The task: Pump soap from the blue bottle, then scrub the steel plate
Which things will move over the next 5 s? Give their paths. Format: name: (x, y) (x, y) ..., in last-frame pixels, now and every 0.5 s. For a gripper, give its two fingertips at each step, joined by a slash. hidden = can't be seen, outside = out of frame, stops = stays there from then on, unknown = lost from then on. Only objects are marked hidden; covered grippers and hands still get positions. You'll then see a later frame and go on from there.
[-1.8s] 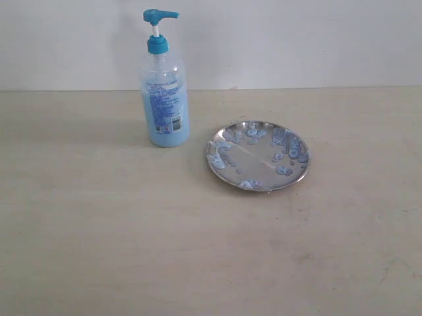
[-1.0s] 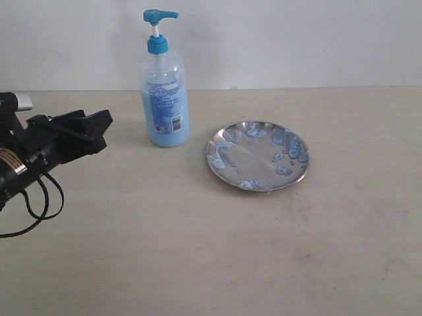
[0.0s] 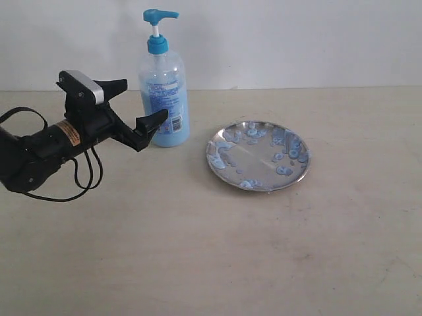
blue soap pump bottle: (164, 91) (164, 91) (165, 90) (177, 93) (190, 97) (196, 98) stops
robot's left gripper: (131, 84)/(168, 113) (139, 79)/(175, 103) (161, 75)/(193, 101) (178, 91)/(204, 112) (196, 97)/(213, 128) (195, 97)/(212, 129) (193, 97)/(210, 129) stops
robot's right gripper: outside outside outside outside outside outside outside (201, 4)/(202, 3) (209, 26)/(210, 25) outside (201, 11)/(201, 11)

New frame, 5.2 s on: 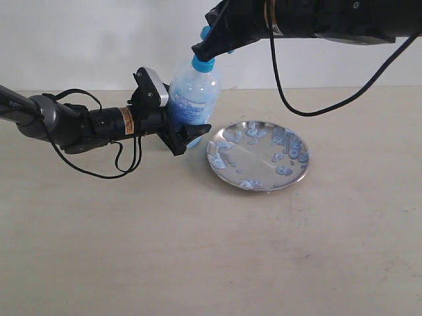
blue soap pump bottle: (194, 97) (193, 97) (191, 96) (191, 96) (189, 94) (182, 93) (176, 93) (173, 94) stops
robot's left gripper: (191, 98)/(209, 129) (191, 98)/(209, 128) (190, 97)/(208, 128) (189, 96)/(207, 126) (189, 96)/(207, 127) (179, 94)/(204, 112) (179, 97)/(204, 110) (170, 85)/(201, 98) (154, 59)/(184, 81) (70, 39)/(76, 39) outside
robot's right gripper: (206, 14)/(206, 14) (211, 28)/(211, 28) (209, 40)/(209, 40) (207, 44)/(207, 44) (209, 47)/(209, 47) outside outside (375, 10)/(375, 10) (375, 9)/(375, 9) (377, 11)/(377, 11) (371, 10)/(371, 10)

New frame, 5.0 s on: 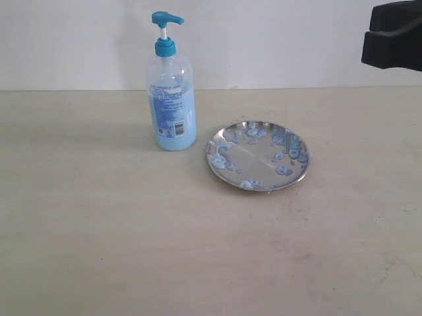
robot's right gripper: (371, 10)/(371, 10) (357, 3)/(357, 3) (357, 3)/(357, 3) (385, 16)/(385, 16) (385, 17)/(385, 17) (384, 21)/(384, 21) (384, 21)/(384, 21) (384, 21)/(384, 21) outside (282, 141)/(282, 141) (252, 148)/(252, 148)

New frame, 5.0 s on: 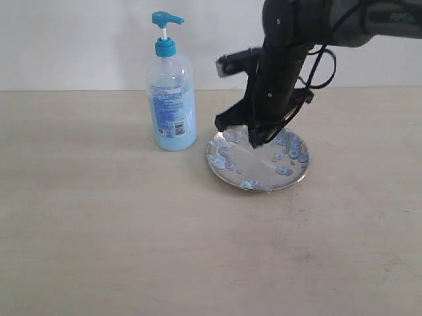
robot's right gripper: (252, 148)/(252, 148) (236, 125)/(236, 125) (251, 145)/(251, 145) (265, 142)/(265, 142) (289, 131)/(289, 131) (267, 129)/(267, 129) (275, 127)/(275, 127) outside outside outside outside

